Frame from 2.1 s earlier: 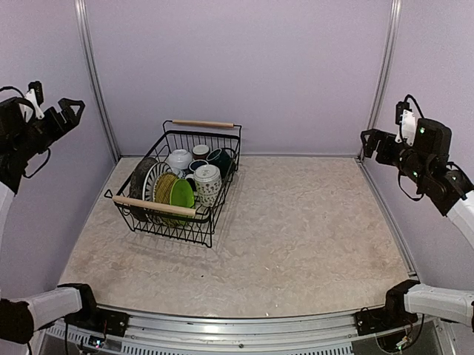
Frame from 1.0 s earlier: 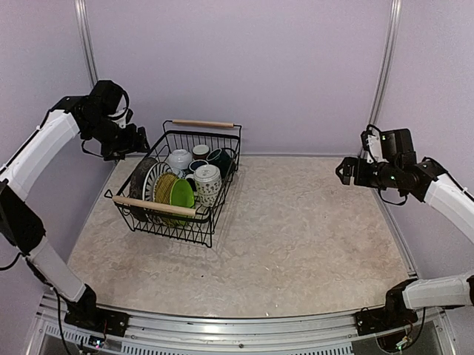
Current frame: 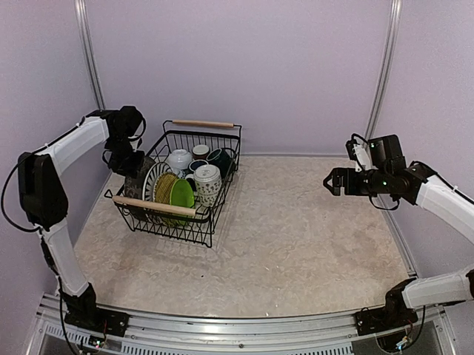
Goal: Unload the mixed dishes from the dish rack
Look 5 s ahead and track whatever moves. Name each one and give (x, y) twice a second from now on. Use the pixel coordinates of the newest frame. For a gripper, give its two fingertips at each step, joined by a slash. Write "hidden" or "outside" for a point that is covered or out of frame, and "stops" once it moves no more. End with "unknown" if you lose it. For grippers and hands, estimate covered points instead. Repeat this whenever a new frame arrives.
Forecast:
grey reindeer plate: (141, 188) (144, 188) (142, 178) (138, 161) (161, 156) (189, 152) (202, 158) (208, 171) (264, 181) (334, 187) (348, 211)
robot's left gripper: (133, 177)/(137, 177) (136, 177)/(139, 178) (137, 176)/(140, 177) (128, 154)/(131, 154) (124, 126)/(127, 126) (166, 139)/(167, 137) (180, 155)/(181, 154) (184, 162)/(187, 158) (177, 158)/(188, 145) (175, 155)/(187, 144) (175, 154)/(186, 142)
robot's right gripper: (324, 183)/(348, 184) (323, 182)/(347, 183) (322, 183)/(346, 183) (317, 186)/(341, 187) (294, 188)/(319, 190) (254, 162)/(270, 171) (222, 159)/(229, 165) (227, 169)/(227, 170) (282, 178)/(283, 179) (356, 199)/(357, 201) (360, 216)/(360, 218)

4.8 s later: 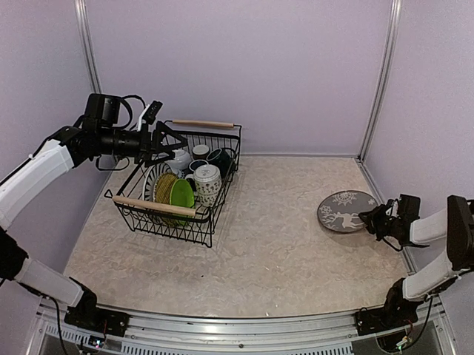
black and white striped plate: (158, 192) (158, 192) (158, 192) (158, 192) (158, 192) (158, 192) (158, 192) (158, 192) (154, 184) (147, 170) (144, 150)
robot's left gripper: (175, 155)/(187, 143) (174, 154)/(186, 142) (169, 154)/(184, 143) (146, 148)/(166, 136) (139, 168)/(158, 164) (145, 176)/(156, 176) (149, 183)/(156, 183) (151, 183)/(154, 184) (149, 179)/(152, 180) (135, 160)/(139, 161) (123, 148)/(126, 147)
robot's right gripper: (360, 214)/(361, 216) (360, 212)/(361, 215) (366, 207)/(376, 221) (376, 215)/(394, 232) (378, 212)/(398, 227) (355, 195)/(377, 205) (343, 189)/(366, 198) (341, 183)/(363, 192) (337, 183)/(359, 193) (329, 184)/(351, 193) (304, 178)/(327, 186)

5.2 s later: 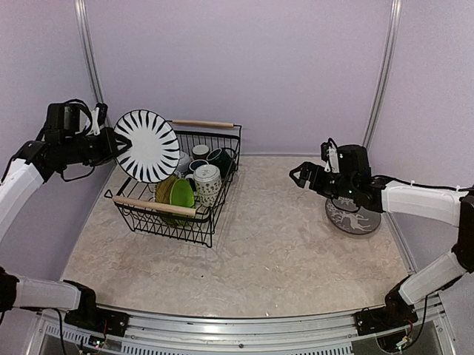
black and white striped plate: (147, 146) (185, 153) (204, 168) (209, 174) (254, 189) (323, 195) (357, 205) (355, 209) (357, 212) stops
robot's left gripper: (128, 145)/(130, 143) (166, 150)/(167, 149) (189, 169)/(190, 167) (189, 166)/(193, 161) (177, 160)/(190, 150) (168, 156)/(184, 145) (166, 158)/(183, 147) (165, 159)/(182, 147) (164, 158)/(181, 146) (161, 158)/(180, 147) (148, 158)/(173, 149)
robot's right gripper: (290, 174)/(310, 183) (240, 157)/(254, 167) (228, 167)/(232, 172) (230, 165)/(231, 167) (271, 172)/(271, 174) (357, 171)/(358, 172) (377, 204)/(378, 206) (372, 207)/(373, 209) (371, 207)/(377, 218) (372, 213)/(386, 227) (363, 212)/(378, 223)

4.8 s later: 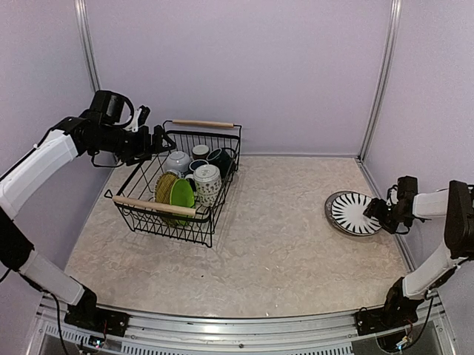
woven bamboo plate: (168, 198) (168, 198) (168, 198) (169, 198) (166, 192) (163, 174) (169, 159) (187, 148) (198, 157) (216, 163) (293, 172)
robot's left gripper: (152, 156)/(175, 146) (144, 169)/(170, 163) (147, 181)/(167, 180) (159, 192)/(165, 192) (160, 191)/(161, 191) (152, 169)/(154, 169) (151, 158)/(153, 158) (168, 147)/(168, 147) (180, 156)/(181, 156) (176, 158)/(186, 150) (170, 160)/(185, 150)
robot's right gripper: (364, 212)/(380, 223) (366, 212)/(385, 223) (375, 200)/(396, 212) (374, 181)/(393, 196) (358, 173)/(376, 187) (330, 181)/(353, 192) (286, 181)/(313, 185) (229, 154)/(250, 159) (208, 155)/(216, 159) (224, 155)/(224, 156) (304, 150)/(305, 151)

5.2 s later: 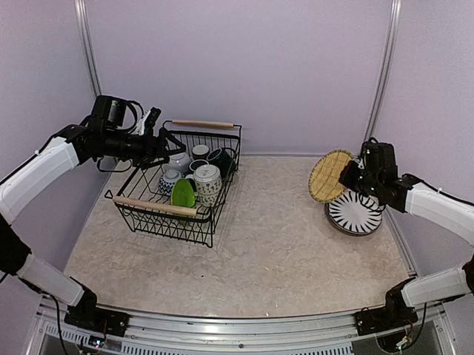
woven bamboo plate: (331, 176) (353, 202) (354, 208) stops
green plate: (183, 200) (183, 200) (183, 200) (183, 200) (183, 200) (183, 200) (182, 200) (181, 200) (180, 194) (178, 173) (188, 161)
robot's left gripper: (169, 159)/(185, 149) (170, 161)/(186, 150) (169, 162)/(185, 152) (169, 161)/(186, 151) (162, 165)/(184, 157) (162, 187)/(182, 185) (168, 197)/(176, 197) (170, 198)/(172, 198) (165, 187)/(167, 187) (161, 172)/(163, 172) (169, 163)/(171, 162)
robot's right gripper: (342, 174)/(343, 174) (369, 205)/(369, 206) (362, 208)/(366, 214) (362, 208)/(377, 220) (367, 208)/(385, 220) (370, 205)/(389, 217) (342, 201)/(363, 209) (312, 198)/(336, 201) (302, 195)/(327, 197) (291, 194)/(316, 194) (264, 181)/(286, 185)

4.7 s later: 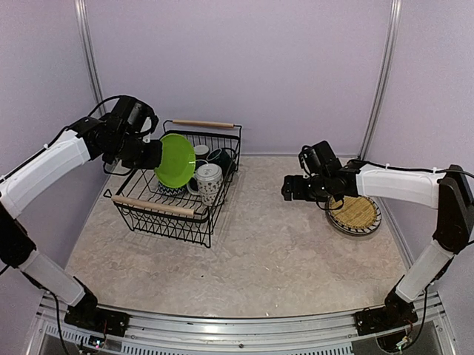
green plate: (175, 160) (198, 162) (212, 166) (218, 172) (259, 170) (330, 180) (353, 198) (351, 203) (352, 207) stops
robot's left gripper: (158, 161)/(159, 161) (182, 162)/(183, 162) (195, 168)/(196, 167) (195, 172)/(200, 171) (186, 166)/(199, 163) (181, 165)/(197, 162) (180, 164)/(197, 161) (179, 165)/(197, 162) (179, 165)/(197, 163) stops
robot's right gripper: (282, 191)/(306, 193) (243, 171)/(262, 176) (223, 169)/(234, 174) (223, 166)/(224, 167) (262, 167)/(264, 168) (342, 181)/(343, 182) (366, 199)/(367, 200) (358, 201)/(361, 205) (356, 203)/(369, 214) (356, 205)/(375, 217) (352, 199)/(375, 209)

